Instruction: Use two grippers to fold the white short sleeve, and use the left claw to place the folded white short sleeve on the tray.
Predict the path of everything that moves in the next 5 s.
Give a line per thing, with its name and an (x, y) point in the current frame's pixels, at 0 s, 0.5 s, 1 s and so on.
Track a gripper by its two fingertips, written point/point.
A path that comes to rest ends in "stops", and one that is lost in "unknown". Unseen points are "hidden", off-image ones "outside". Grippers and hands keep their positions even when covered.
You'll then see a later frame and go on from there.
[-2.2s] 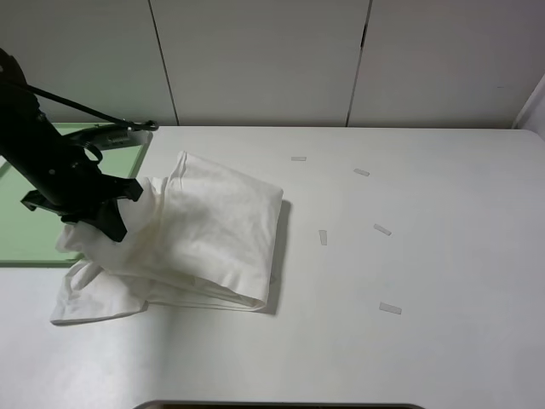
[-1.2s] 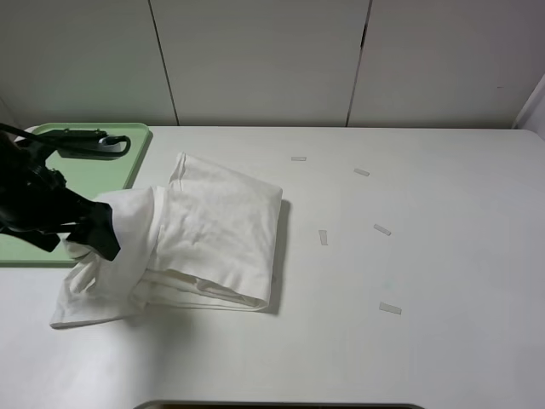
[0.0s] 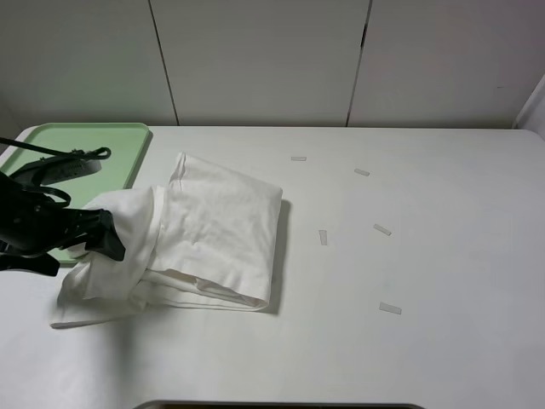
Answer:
white short-sleeve shirt: (180, 242) (178, 242) (177, 242) (178, 242) (174, 243) (186, 238) (199, 233) (220, 239) (244, 249) (268, 259) (267, 252)
black robot gripper: (122, 260)/(56, 275) (109, 271)/(47, 286) (98, 279)/(50, 291) (95, 281)/(87, 281) (87, 271)/(80, 269) (120, 237)/(114, 235) (154, 203)/(147, 202) (199, 207)/(192, 205) (249, 222)/(241, 220) (298, 238)/(290, 235) (375, 192)/(335, 192)

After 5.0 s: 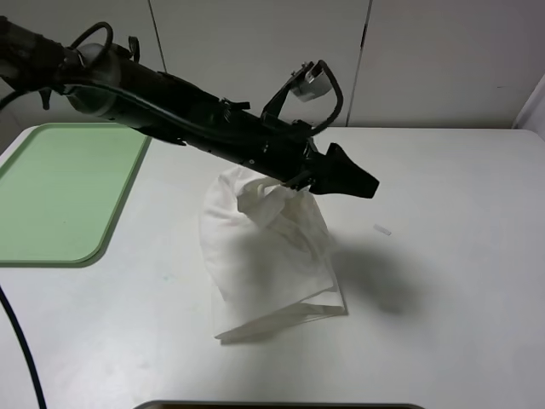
white short-sleeve shirt: (267, 252) (267, 252) (267, 252) (270, 254) (274, 247) (276, 241) stops
black robot gripper: (375, 192)/(335, 192) (356, 147)/(314, 145) (250, 170)/(210, 189) (286, 180)/(246, 200) (320, 167)/(283, 180) (338, 152)/(302, 160) (347, 149)/(310, 157) (321, 153)/(288, 156) (335, 172)/(309, 150) (310, 150)/(284, 131) (280, 134)/(256, 120)

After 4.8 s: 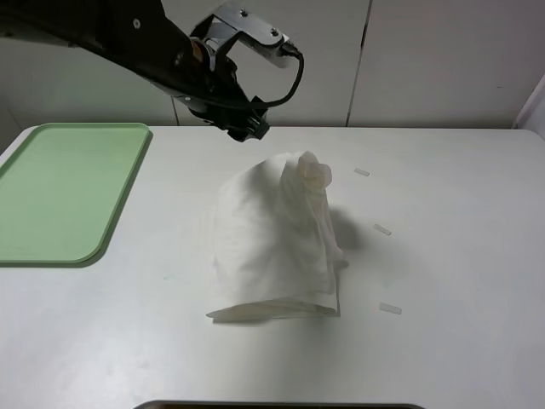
black robot gripper: (266, 130)/(241, 117) (302, 139)/(279, 125) (321, 188)/(293, 165) (325, 211)/(297, 183) (325, 214)/(298, 184) (325, 173)/(292, 153) (250, 153)/(222, 143) (177, 190)/(156, 185) (204, 225)/(170, 228) (215, 230)/(175, 240) (249, 233)/(212, 242)

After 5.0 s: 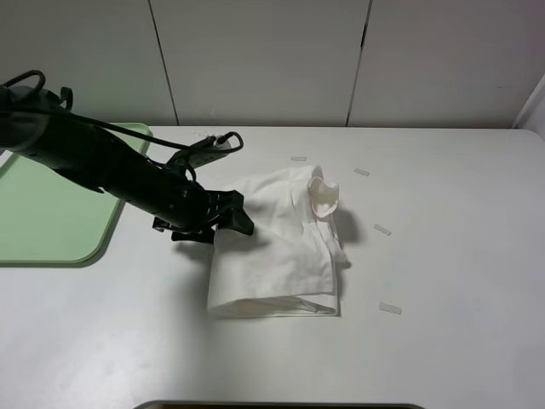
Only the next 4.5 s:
white short-sleeve shirt: (278, 245) (277, 241) (177, 208) (116, 200) (55, 192) (33, 191) stops
black robot gripper: (252, 233)/(215, 242) (247, 229)/(237, 228) (174, 190)/(168, 186) (109, 184)/(104, 181) (45, 179)/(39, 176) (16, 145)/(6, 145) outside outside outside outside

